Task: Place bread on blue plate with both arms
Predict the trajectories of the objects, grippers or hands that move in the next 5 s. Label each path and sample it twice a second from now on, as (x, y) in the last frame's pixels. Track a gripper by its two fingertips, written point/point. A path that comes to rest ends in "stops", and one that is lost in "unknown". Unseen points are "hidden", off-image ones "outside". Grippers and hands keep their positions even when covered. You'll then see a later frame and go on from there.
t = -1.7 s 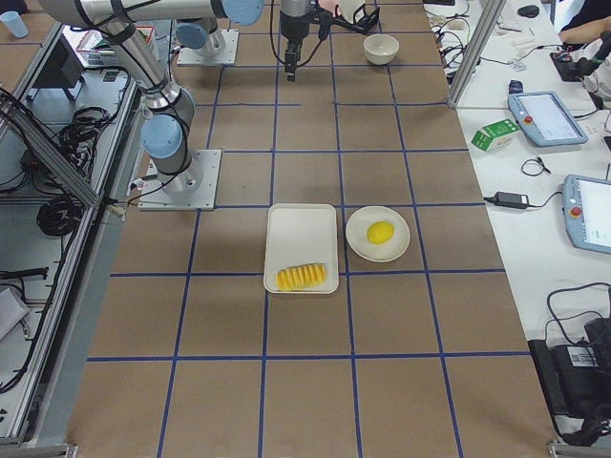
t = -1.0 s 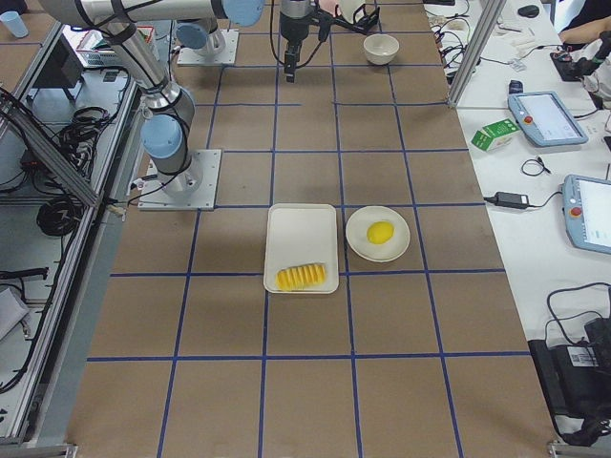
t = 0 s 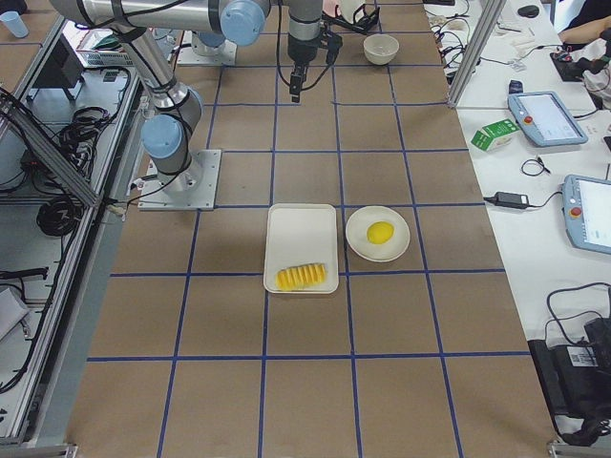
ridged yellow bread: (301, 277) (301, 277) (301, 277) (301, 277) (301, 277) (299, 277) (298, 277) (307, 259) (313, 223) (314, 170) (316, 126)
robot's right gripper: (303, 83)/(296, 103) (304, 124)/(299, 148) (302, 190)/(297, 217) (307, 234)/(307, 262) (306, 251)/(308, 279) (301, 260)/(303, 288) (297, 269)/(298, 287) (302, 264)/(302, 271) (317, 218)/(318, 222) (319, 153)/(319, 155) (315, 121)/(315, 124)

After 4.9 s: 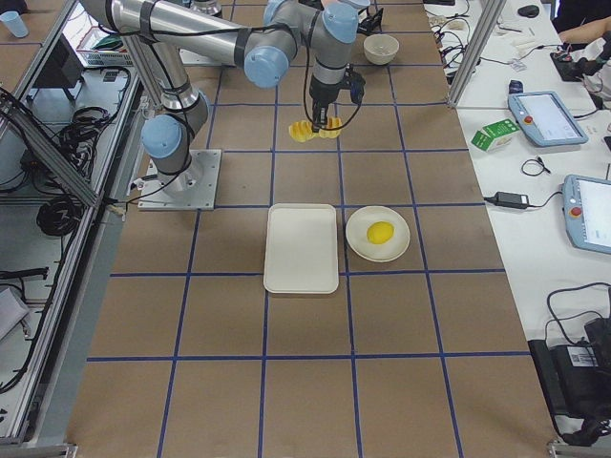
ridged yellow bread: (315, 129) (319, 117) (323, 106) (327, 96) (334, 91) (341, 87) (343, 89) (341, 93) (339, 98) stops
robot's left gripper: outside (338, 42)/(338, 42) (326, 74)/(326, 74) (326, 76)/(331, 78) (336, 37)/(350, 43) outside/(335, 6) outside outside outside outside outside
robot's right gripper: (315, 126)/(315, 129) (314, 104)/(314, 107) (313, 93)/(313, 96) (327, 96)/(326, 98) (335, 86)/(335, 88) (343, 84)/(343, 86) (343, 90)/(343, 92) (339, 93)/(339, 95) (340, 86)/(339, 97) (339, 73)/(338, 88) (345, 56)/(342, 73)

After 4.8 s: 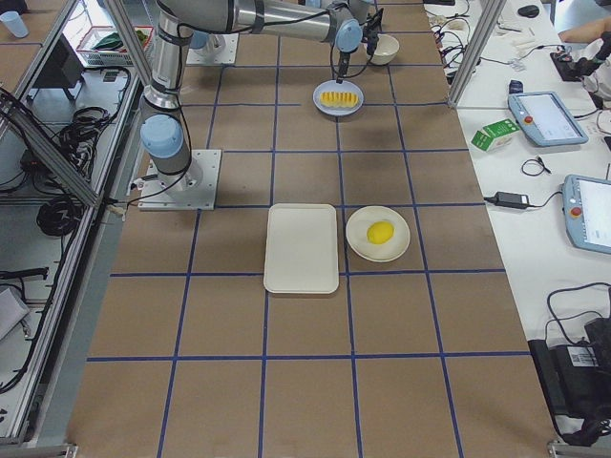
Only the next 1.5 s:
robot's right gripper: (342, 65)/(340, 81) (345, 50)/(341, 68) (330, 56)/(328, 73) (321, 60)/(319, 79)

